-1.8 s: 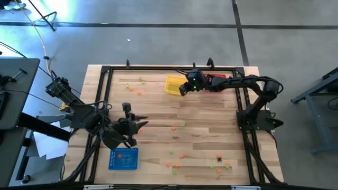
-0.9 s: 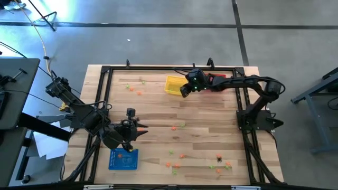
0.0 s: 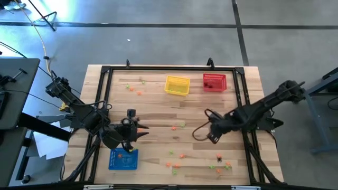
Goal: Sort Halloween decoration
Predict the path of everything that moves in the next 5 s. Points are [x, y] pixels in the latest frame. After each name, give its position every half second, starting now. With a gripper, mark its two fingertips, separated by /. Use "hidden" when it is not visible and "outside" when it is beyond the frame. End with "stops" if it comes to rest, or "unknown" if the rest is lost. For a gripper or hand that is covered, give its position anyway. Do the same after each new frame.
robot's right gripper: [211, 133]/[213, 131] [194, 132]/[196, 130] [185, 125]/[187, 122] [181, 125]/[183, 123] [180, 125]/[182, 123] [181, 126]/[183, 124] [182, 125]/[182, 125] [181, 124]/[181, 124] [184, 127]/[184, 127] [183, 128]/[185, 126] [182, 127]/[185, 123]

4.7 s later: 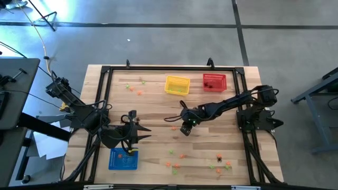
robot's left gripper: [151, 132]/[151, 135] [151, 132]/[151, 135] [151, 132]/[151, 135] [151, 132]/[151, 135] [152, 131]/[152, 135] [156, 129]/[156, 132] [157, 126]/[158, 129] [157, 125]/[158, 129] [157, 125]/[157, 129] [153, 124]/[153, 127] [152, 119]/[152, 123]
robot's right gripper: [182, 127]/[184, 123] [184, 127]/[186, 124] [185, 128]/[187, 124] [185, 128]/[187, 124] [184, 129]/[187, 125] [185, 129]/[187, 125] [189, 126]/[189, 125] [187, 125]/[187, 125] [181, 122]/[181, 122] [175, 97]/[175, 97] [177, 85]/[177, 85]

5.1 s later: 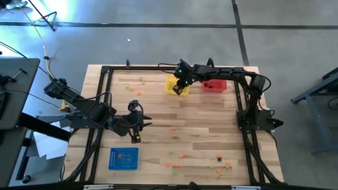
robot's left gripper: [152, 119]/[152, 123] [152, 119]/[152, 122] [138, 94]/[139, 96] [135, 85]/[136, 88] [135, 82]/[137, 84] [134, 82]/[135, 84] [131, 88]/[132, 90] [131, 85]/[133, 89] [129, 86]/[131, 90] [129, 88]/[131, 90] [130, 90]/[130, 90]
robot's right gripper: [177, 85]/[177, 85] [180, 89]/[182, 87] [182, 97]/[183, 94] [203, 113]/[205, 110] [204, 117]/[206, 115] stops

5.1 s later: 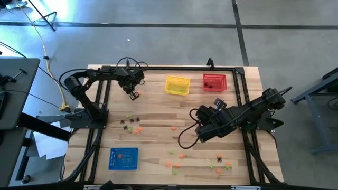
robot's left gripper: [129, 90]/[129, 90] [137, 93]/[137, 93] [141, 119]/[141, 119] [140, 114]/[140, 114] [131, 90]/[132, 90] [134, 91]/[134, 91] [135, 89]/[135, 90] [133, 88]/[135, 90] [134, 88]/[135, 90] [132, 90]/[134, 92] [133, 88]/[133, 89]

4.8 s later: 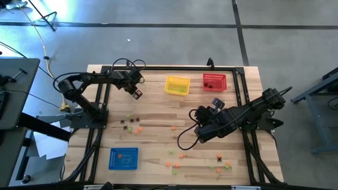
robot's left gripper: [133, 89]/[133, 90] [133, 88]/[133, 88] [133, 86]/[133, 86] [134, 92]/[134, 92] [130, 127]/[130, 127] [120, 157]/[120, 157] [122, 155]/[123, 157] [129, 148]/[130, 151] [142, 110]/[143, 113] [139, 94]/[141, 96] [138, 91]/[140, 94]

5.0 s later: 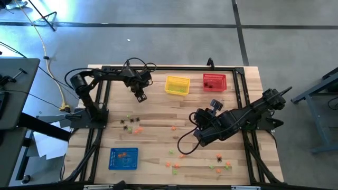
robot's left gripper: [138, 91]/[140, 94] [138, 92]/[138, 93] [139, 89]/[139, 89] [132, 116]/[132, 116] [122, 155]/[122, 155] [124, 157]/[124, 157] [124, 158]/[124, 158] [125, 157]/[126, 160] [126, 151]/[127, 154] [142, 109]/[143, 113] [142, 85]/[143, 88]

